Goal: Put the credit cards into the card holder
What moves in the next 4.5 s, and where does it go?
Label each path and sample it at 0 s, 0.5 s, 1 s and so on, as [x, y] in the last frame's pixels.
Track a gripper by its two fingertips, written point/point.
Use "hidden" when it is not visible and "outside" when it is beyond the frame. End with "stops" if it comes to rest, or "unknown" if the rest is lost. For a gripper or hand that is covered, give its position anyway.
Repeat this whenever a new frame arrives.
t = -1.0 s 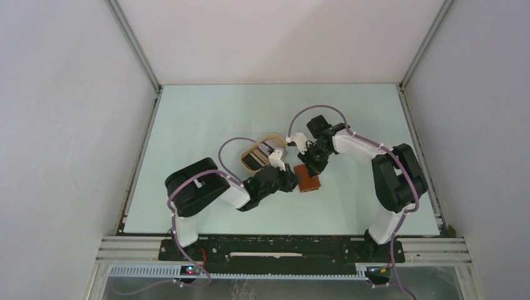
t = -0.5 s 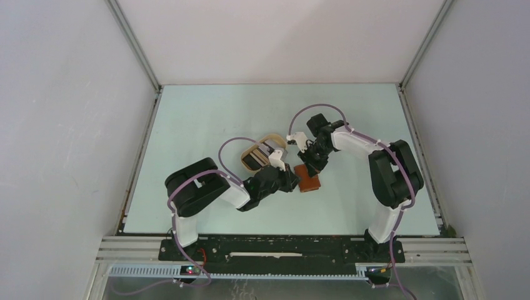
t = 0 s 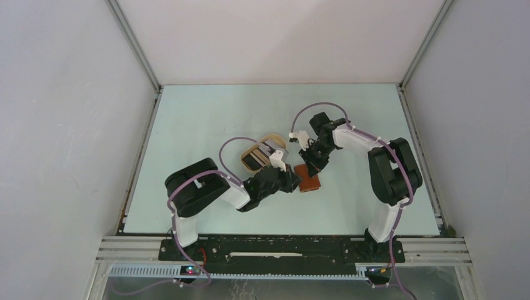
robot's left gripper: [300, 178]/[302, 178] [292, 169]/[296, 170] [269, 160]/[283, 170] [269, 167]/[283, 178] [268, 173]/[282, 184] [269, 171]/[282, 183] [262, 169]/[276, 181] [223, 136]/[242, 142] [219, 145]/[239, 151] [217, 146]/[238, 152]
robot's right gripper: [310, 176]/[310, 176] [309, 170]/[313, 163] [323, 165]/[328, 154] [319, 178]/[318, 172] [311, 172]/[311, 171] [310, 176]/[310, 175] [319, 165]/[323, 145] [351, 144]/[373, 129] [353, 140]/[377, 131] [354, 140]/[378, 131]

